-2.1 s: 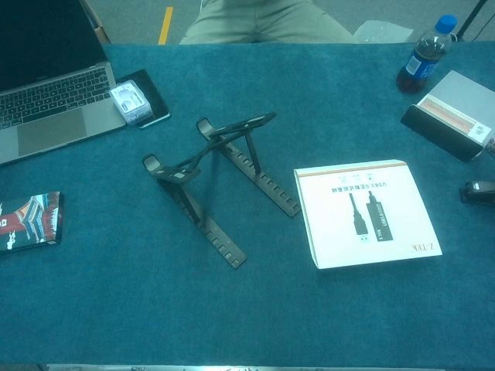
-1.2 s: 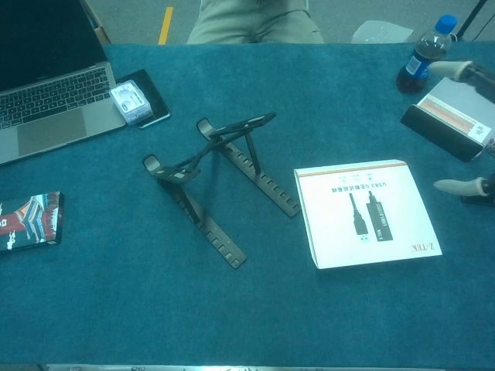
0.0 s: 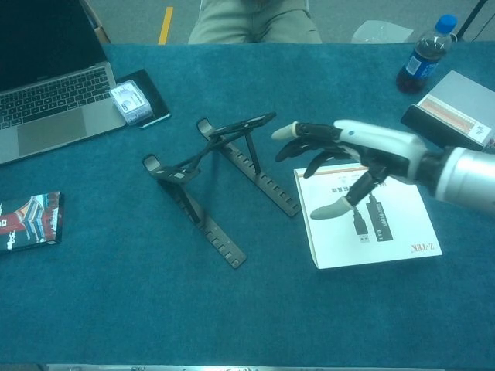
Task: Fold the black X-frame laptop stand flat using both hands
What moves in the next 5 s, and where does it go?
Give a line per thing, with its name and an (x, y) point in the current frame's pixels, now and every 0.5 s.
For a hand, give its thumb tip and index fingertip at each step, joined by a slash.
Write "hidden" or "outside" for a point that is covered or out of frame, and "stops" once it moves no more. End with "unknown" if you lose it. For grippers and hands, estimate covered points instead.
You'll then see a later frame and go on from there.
black X-frame laptop stand: (217, 178) (215, 174) (206, 162) (196, 152) (190, 150) (186, 153) stops
left robot hand: outside outside outside outside outside outside outside (44, 170)/(57, 111) (77, 169)/(86, 110) (115, 162)/(117, 109) (137, 153)/(133, 110)
right robot hand: (312, 216)/(272, 137) (267, 200)/(233, 128) (233, 169)/(203, 101) (207, 138)/(186, 74) (204, 136)/(184, 73) (198, 133)/(176, 69) (200, 129)/(176, 60) (204, 121)/(178, 47) (221, 97)/(193, 16) (232, 83)/(204, 0) (235, 80)/(206, 0)

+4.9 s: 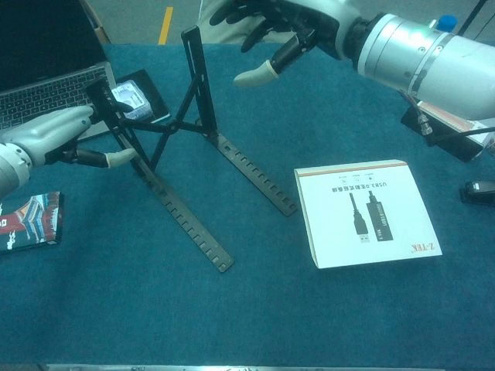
black X-frame laptop stand: (186, 152) (186, 152) (186, 152) (184, 152) (188, 157) (198, 173) (210, 192) stops
left robot hand: (135, 152)/(131, 109) (142, 155)/(138, 115) (137, 158)/(135, 113) (132, 162)/(132, 109) (126, 184)/(134, 126) (122, 208)/(145, 142) (112, 214)/(144, 149) (101, 205)/(141, 147) (117, 203)/(156, 149) (117, 202)/(155, 148) (118, 199)/(156, 145)
right robot hand: (234, 80)/(206, 0) (237, 80)/(209, 0) (243, 81)/(214, 0) (247, 79)/(219, 0) (252, 75)/(224, 0) (253, 76)/(225, 0) (261, 92)/(230, 12) (277, 150)/(230, 73) (281, 179)/(220, 108) (286, 190)/(233, 124) (253, 170)/(235, 107)

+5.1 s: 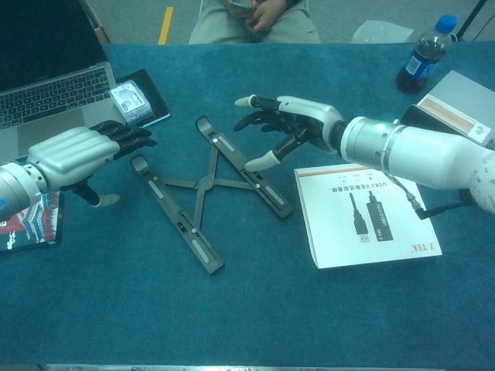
black X-frame laptop stand: (210, 192) (210, 192) (210, 192) (210, 192) (210, 192) (209, 192) (208, 194) (206, 197) (204, 200) (201, 204) (197, 206)
small tan cardboard box: (241, 3) (245, 2) (247, 5) (242, 13) (243, 18) (244, 21) stops
left robot hand: (118, 198)/(156, 144) (121, 198)/(159, 145) (121, 197)/(159, 145) (123, 200)/(160, 147) (136, 205)/(171, 153) (145, 208)/(180, 157) (152, 213)/(186, 162) (156, 214)/(190, 162) (159, 214)/(193, 161) stops
right robot hand: (246, 166)/(236, 104) (251, 175)/(237, 114) (260, 189)/(241, 127) (265, 194)/(245, 132) (264, 198)/(244, 137) (262, 205)/(241, 144) (263, 208)/(241, 147) (260, 212)/(238, 149) (253, 217)/(230, 154) (244, 224)/(219, 159) (234, 230)/(209, 164)
human hand on the left: (230, 3)/(239, 14) (234, 2)/(243, 12) (236, 3)/(244, 14) (231, 11)/(241, 15) (231, 16)/(241, 15) stops
human hand on the right: (253, 9)/(247, 23) (254, 4)/(247, 12) (258, 8)/(247, 14) (252, 9)/(247, 21) (253, 11)/(249, 25) (254, 13)/(250, 28) stops

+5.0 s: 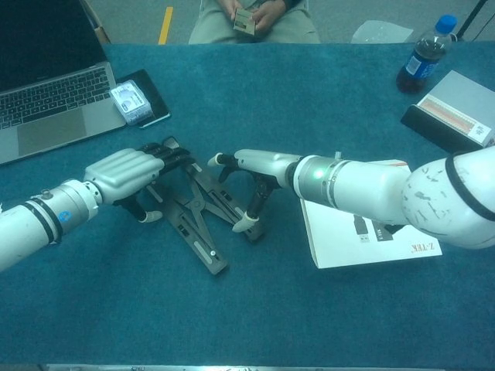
left robot hand: (162, 214)/(195, 161) (160, 214)/(192, 161) (157, 218)/(195, 166) (164, 221)/(210, 176) (165, 222)/(213, 180) (168, 222)/(215, 181) (172, 224)/(217, 183) (173, 225)/(217, 185) (174, 224)/(217, 187) (176, 225)/(217, 189) (178, 223)/(215, 190)
right robot hand: (234, 230)/(209, 164) (227, 230)/(203, 163) (234, 192)/(216, 121) (267, 150)/(255, 80) (268, 150)/(256, 80) (269, 150)/(256, 80) (271, 150)/(258, 80) (268, 148)/(256, 79) stops
human hand on the left: (234, 19)/(242, 18) (234, 19)/(242, 18) (234, 19)/(242, 18) (234, 19)/(242, 18) (234, 19)/(242, 18) (234, 19)/(242, 18) (234, 18)/(242, 17) (234, 17)/(242, 15) (234, 13)/(247, 7) outside outside

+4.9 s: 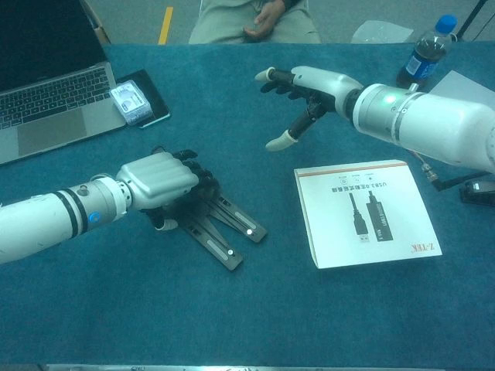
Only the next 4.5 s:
small tan cardboard box: hidden hidden hidden (250, 3) (241, 12) (239, 17) (239, 17) (238, 20) (242, 14) (249, 25)
left robot hand: (177, 224)/(216, 190) (181, 219)/(214, 192) (183, 222)/(217, 196) (189, 218)/(217, 198) (187, 215)/(215, 195) (181, 205)/(219, 168) (133, 173)/(164, 126) (32, 127)/(45, 65) outside outside
right robot hand: (267, 147)/(256, 77) (265, 147)/(255, 77) (267, 145)/(258, 76) (268, 144)/(259, 74) (266, 145)/(257, 75) (273, 139)/(265, 69) (309, 131)/(304, 57) (381, 125)/(381, 40) outside outside
human hand on the left: outside outside outside (238, 2)/(247, 4) (235, 8)/(247, 22) (230, 12)/(242, 18) (230, 12)/(241, 18) (228, 14)/(239, 18) (232, 13)/(242, 20) (240, 21)/(248, 24)
human hand on the right: (256, 21)/(244, 30) (256, 21)/(244, 29) (256, 21)/(245, 29) (258, 14)/(246, 22) (255, 19)/(244, 25) (253, 22)/(246, 30) (253, 22)/(246, 30) (252, 24)/(247, 32) (254, 13)/(245, 27) (253, 16)/(256, 32)

